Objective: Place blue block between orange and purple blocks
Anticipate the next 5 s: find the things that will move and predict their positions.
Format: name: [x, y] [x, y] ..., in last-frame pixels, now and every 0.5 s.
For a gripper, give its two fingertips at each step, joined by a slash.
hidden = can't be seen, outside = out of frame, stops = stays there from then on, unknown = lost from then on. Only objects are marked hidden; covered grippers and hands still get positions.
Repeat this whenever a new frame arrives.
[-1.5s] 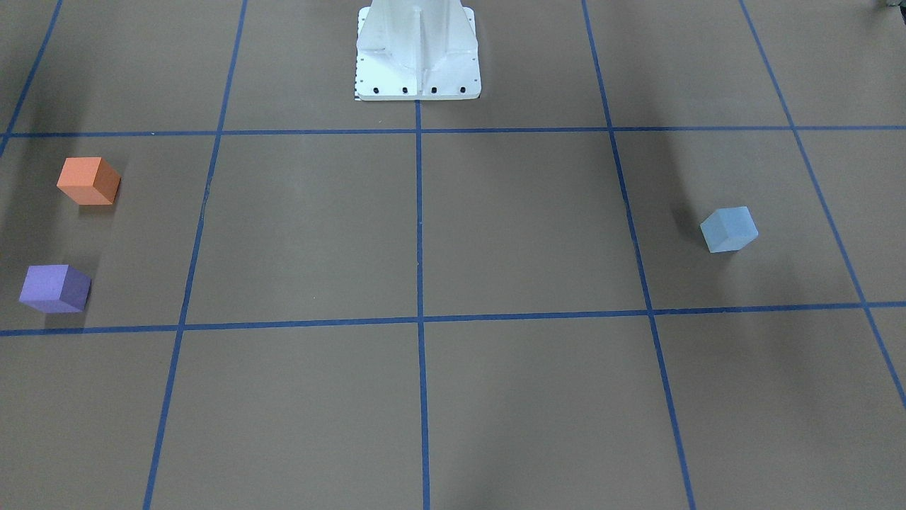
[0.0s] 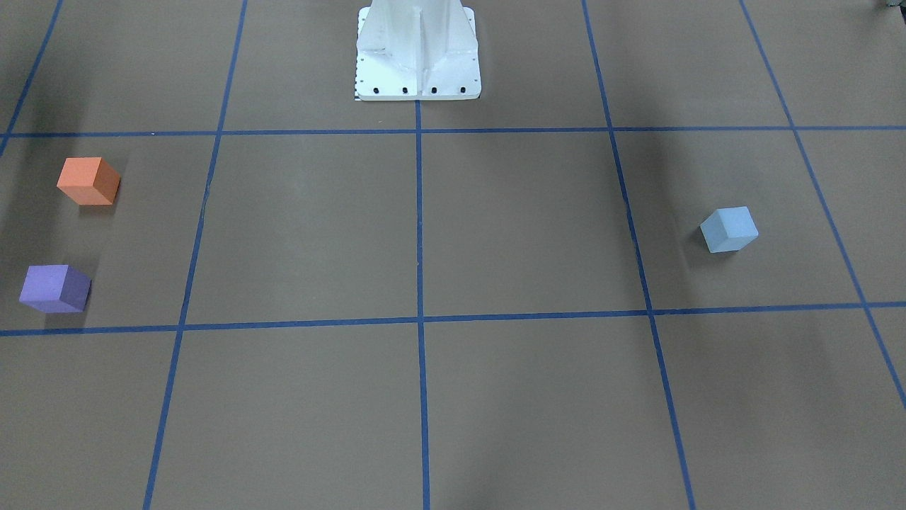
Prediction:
light blue block: [729, 229] [729, 229] [729, 229] [729, 229] [729, 229] [728, 230] [721, 232] [692, 232] [592, 225] [493, 217] [442, 213]
robot's left gripper: outside outside/[896, 194] [864, 217]/[818, 202] [786, 222]/[743, 219] [758, 225]/[715, 225] [747, 225]/[703, 226] [736, 228]/[702, 228] [713, 231]/[687, 229] [635, 223]/[607, 222] [498, 202]/[470, 203] [445, 204]/[417, 205]

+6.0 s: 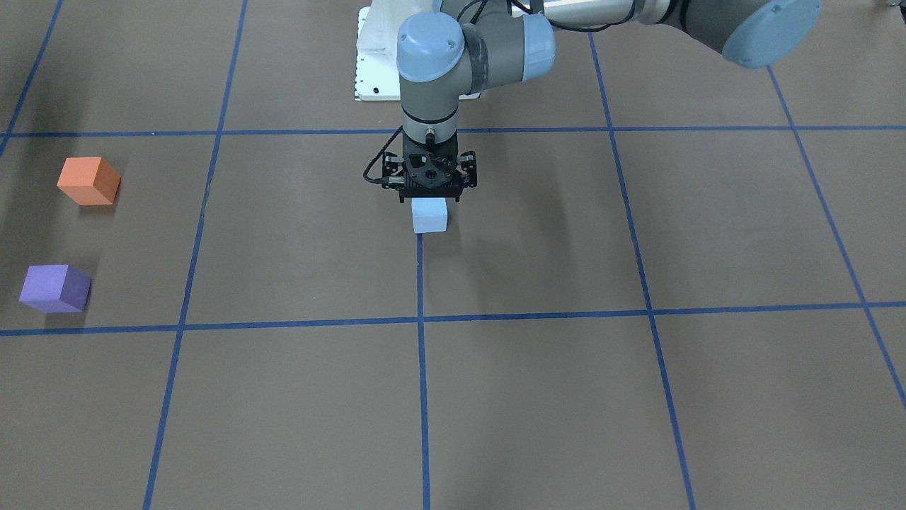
light blue block: [429, 210] [429, 210] [429, 210] [429, 210] [429, 210] [429, 210] [429, 210] [429, 210] [409, 213] [380, 219] [319, 221]
robot's left gripper: [454, 198]/[405, 198] [542, 194]/[489, 187] [710, 204]/[652, 189] outside/[855, 184] outside outside outside outside outside outside outside
robot's right gripper: outside outside [45, 175]/outside [207, 178]/[153, 188] [359, 177]/[303, 181] [446, 199]/[394, 200] [456, 203]/[406, 204] [451, 205]/[403, 207] [449, 206]/[405, 208] [436, 213]/[407, 214] [342, 213]/[307, 216]

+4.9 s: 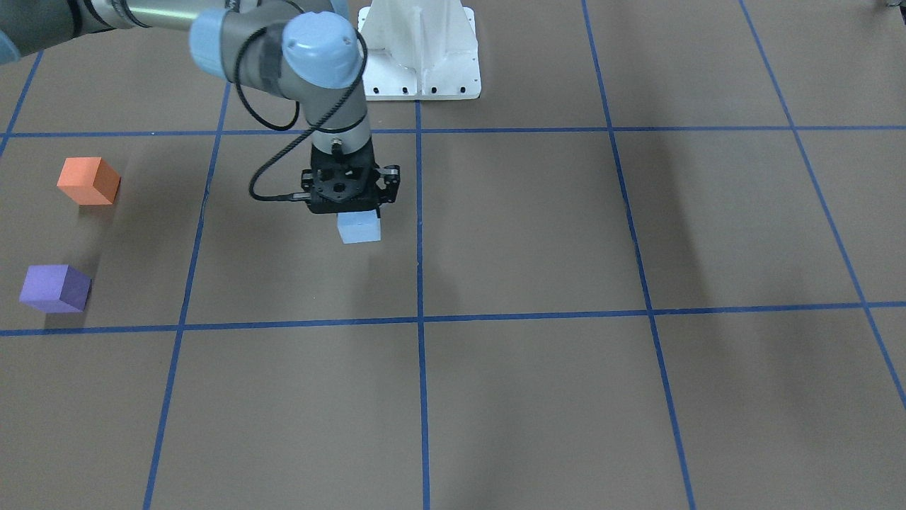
light blue block: [358, 222] [242, 225] [139, 230] [39, 235] [65, 232] [75, 232] stops
robot's right gripper: [380, 215]/[347, 217] [198, 209]/[158, 214] [60, 206]/[23, 209] [62, 233]/[32, 234] [93, 232]/[65, 232] [102, 225]/[57, 227] [57, 211]/[3, 217] outside outside stops

